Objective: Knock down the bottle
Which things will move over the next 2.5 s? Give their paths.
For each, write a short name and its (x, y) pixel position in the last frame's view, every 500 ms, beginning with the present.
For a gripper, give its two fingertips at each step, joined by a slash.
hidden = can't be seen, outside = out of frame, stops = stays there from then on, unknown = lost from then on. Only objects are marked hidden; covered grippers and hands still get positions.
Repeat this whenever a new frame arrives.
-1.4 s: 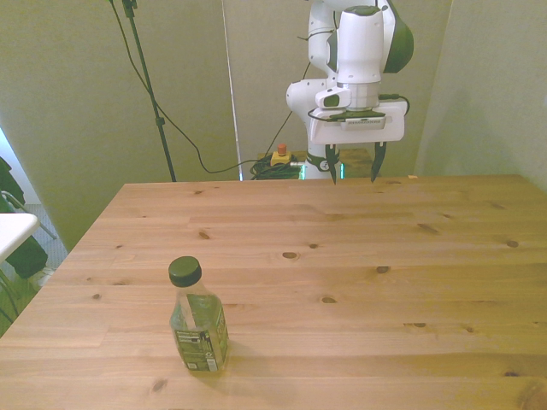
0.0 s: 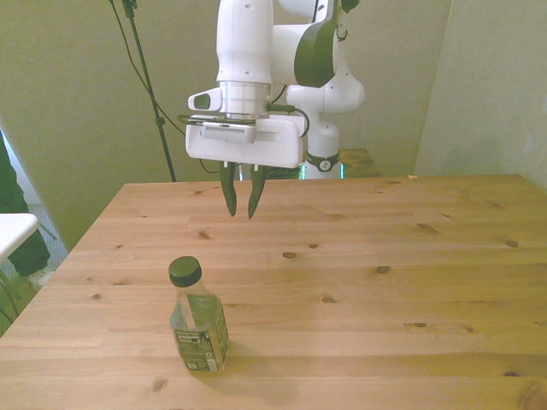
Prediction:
clear plastic bottle with dark cap: (198, 320) (198, 323) (198, 326) (223, 367) (250, 392) (255, 396)
robot gripper: (232, 216)/(250, 218) (208, 252)/(221, 253) (183, 288)/(191, 289) (178, 324)/(182, 325) (190, 325)/(194, 326) (212, 283)/(216, 283)

